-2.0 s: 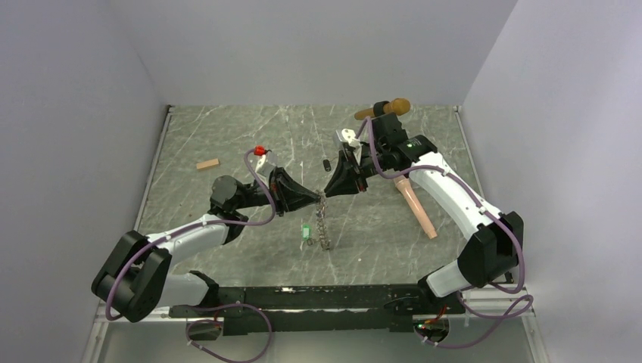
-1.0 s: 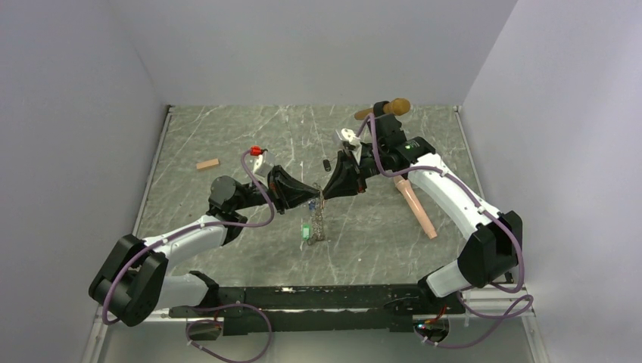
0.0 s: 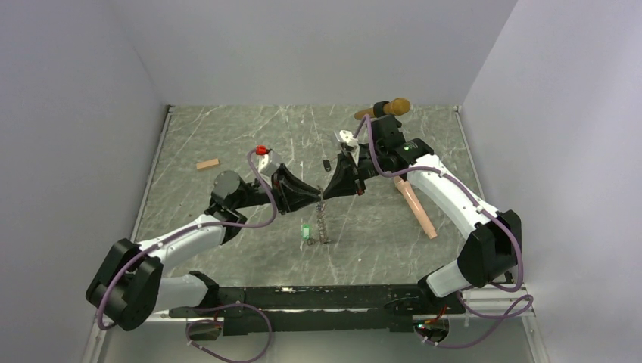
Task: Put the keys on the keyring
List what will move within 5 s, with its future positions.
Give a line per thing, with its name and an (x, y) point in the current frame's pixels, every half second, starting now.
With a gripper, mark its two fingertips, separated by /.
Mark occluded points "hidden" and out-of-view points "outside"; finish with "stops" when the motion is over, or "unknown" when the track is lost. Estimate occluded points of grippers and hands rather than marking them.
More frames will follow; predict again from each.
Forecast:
robot's left gripper: (320, 192)/(320, 197) (312, 182)/(317, 201) (318, 193)/(322, 207) (325, 199)/(326, 203) (327, 201)/(327, 201) (327, 205)/(327, 205) (325, 203)/(325, 203) stops
robot's right gripper: (323, 196)/(323, 196) (327, 196)/(327, 196) (329, 198)/(329, 198) (329, 199)/(329, 199) (329, 199)/(329, 199) (330, 205)/(326, 191) (340, 206)/(333, 187) (334, 206)/(331, 196) (331, 196)/(331, 195) (331, 195)/(331, 195) (331, 206)/(329, 202)

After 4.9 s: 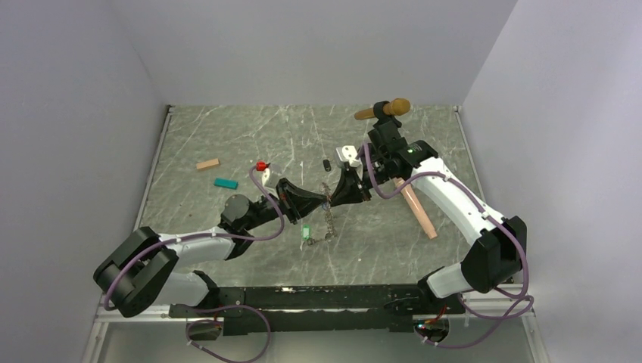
large metal keyring with small rings: (328, 211) (328, 225) (327, 221) (327, 218) (327, 217) (324, 222) stops
robot's left gripper: (327, 198)/(327, 198) (329, 206)/(329, 206) (328, 205)/(328, 205) (327, 202)/(327, 202) (327, 202)/(327, 202) (314, 187)/(319, 206) (319, 191)/(322, 209) (325, 198)/(325, 208) (330, 205)/(330, 205) (327, 210)/(327, 210) (323, 201)/(323, 201)

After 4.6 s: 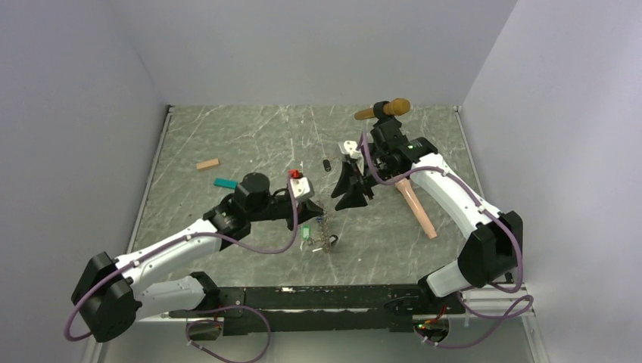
large metal keyring with small rings: (323, 228) (323, 220) (323, 213) (323, 209) (326, 209) (329, 209) (324, 211) (318, 212) (323, 222) stops
robot's left gripper: (323, 211)/(323, 211) (323, 195)/(323, 195) (319, 190)/(319, 190) (320, 189)/(320, 189) (323, 189)/(323, 189) (324, 189)/(324, 189) (325, 194)/(325, 194) (319, 197)/(319, 197) stops
robot's right gripper: (335, 208)/(332, 197) (333, 206)/(329, 193) (330, 201)/(328, 189) (329, 197)/(328, 188) (328, 198)/(327, 188) (327, 195)/(327, 187) (328, 198)/(327, 190) (329, 206)/(327, 198) (327, 202)/(326, 198) (326, 204)/(325, 201) (325, 207)/(325, 207)

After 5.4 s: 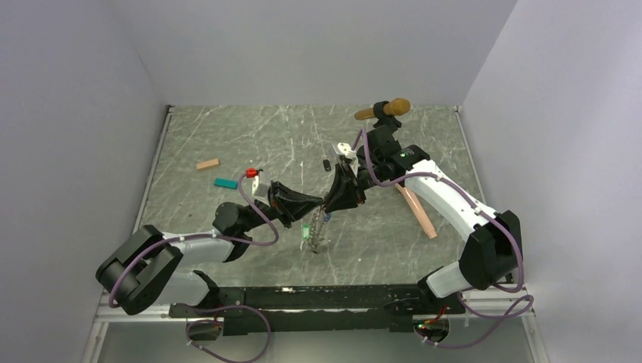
robot's left gripper: (323, 200)/(323, 200) (322, 202)/(322, 202) (322, 202)/(322, 203) (314, 176)/(322, 204) (323, 197)/(326, 213) (327, 199)/(329, 210) (330, 203)/(330, 208) (330, 208)/(330, 208) (326, 210)/(326, 210) (327, 198)/(327, 198) (327, 199)/(327, 199)

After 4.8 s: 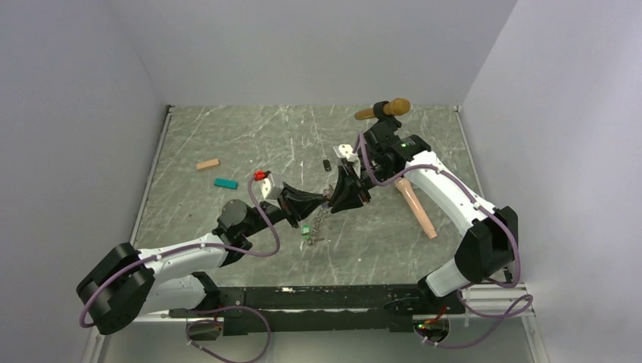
key with blue tag: hidden hidden hidden hidden (324, 211) hidden hidden (328, 215) (339, 221) (340, 226) (338, 228)
robot's left gripper: (326, 197)/(326, 197) (328, 203)/(328, 203) (329, 204)/(329, 204) (327, 202)/(327, 202) (324, 201)/(324, 201) (325, 203)/(325, 203) (325, 203)/(325, 203) (322, 198)/(324, 205) (315, 180)/(322, 199) (319, 197)/(322, 213) (326, 206)/(326, 209)

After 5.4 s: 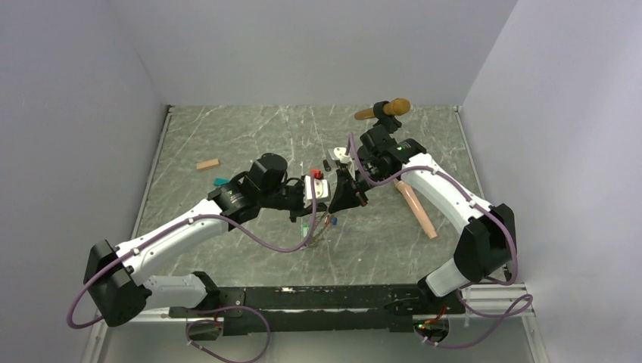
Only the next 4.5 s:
key with blue tag: (334, 221) (321, 222) hidden hidden (320, 210) (329, 210) (330, 209) (336, 209) (339, 208) (334, 208)
robot's left gripper: (326, 209)/(326, 209) (320, 212)/(320, 212) (323, 205)/(323, 205) (320, 200)/(320, 200) (321, 200)/(321, 200) (321, 201)/(321, 201) (320, 200)/(320, 200) (323, 195)/(323, 195) stops

